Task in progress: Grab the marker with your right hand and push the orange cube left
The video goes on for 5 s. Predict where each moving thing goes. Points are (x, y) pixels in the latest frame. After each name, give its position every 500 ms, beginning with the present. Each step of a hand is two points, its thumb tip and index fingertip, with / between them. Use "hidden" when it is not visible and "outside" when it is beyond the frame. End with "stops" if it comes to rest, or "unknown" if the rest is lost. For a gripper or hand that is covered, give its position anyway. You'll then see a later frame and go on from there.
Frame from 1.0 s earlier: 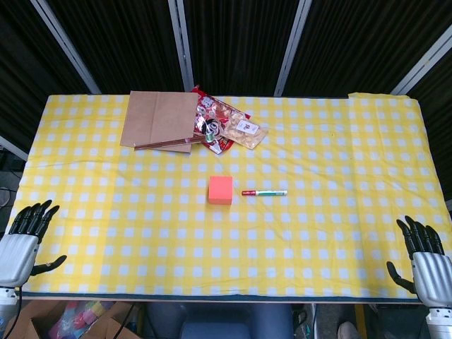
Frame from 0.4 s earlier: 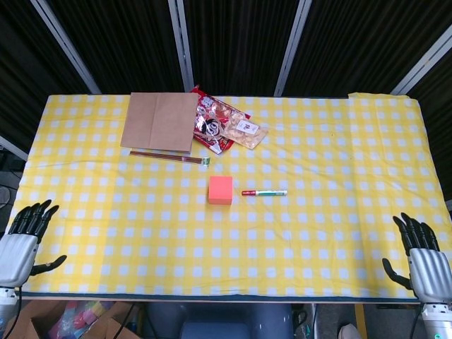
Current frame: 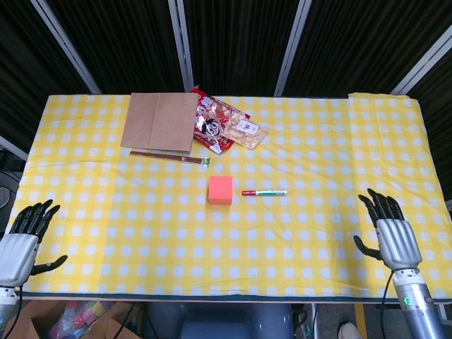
orange cube: (220, 190) (220, 190) (220, 190) (220, 190) (220, 190) (220, 190) (220, 190) (220, 190) (220, 190) (202, 194) (203, 191)
marker with red cap: (264, 193) (264, 193) (264, 193) (264, 193) (264, 193) (263, 194) (264, 188) (268, 186) (259, 191) (235, 198) (246, 194)
right robot hand: (355, 237)/(359, 196) (301, 209)/(297, 183) (282, 203)/(280, 182) (279, 202)/(276, 182) (276, 203)/(274, 185) (271, 200)/(272, 192) (272, 192)/(273, 186) (277, 191)/(278, 185) (268, 195)/(269, 189) (246, 200)/(245, 194) (256, 196)/(256, 191)

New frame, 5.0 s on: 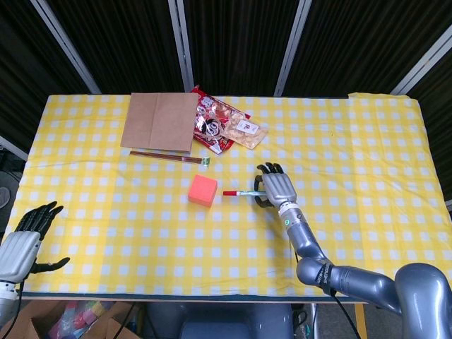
orange cube: (203, 191) (203, 191) (199, 192) (183, 198) (174, 202) (177, 203) (173, 203) (163, 204) stops
marker with red cap: (246, 194) (253, 186) (237, 189) (219, 195) (217, 199) (226, 196) (216, 200) (196, 208) (197, 208) (239, 196) (285, 196)
right robot hand: (256, 196)/(256, 191) (263, 190)/(263, 184) (247, 193)/(248, 188) (229, 199)/(230, 193) (226, 202)/(227, 196) (236, 199)/(236, 193) (226, 203)/(226, 197) (207, 210)/(207, 204) (207, 210)/(207, 204) (249, 199)/(249, 193) (298, 201)/(299, 192)

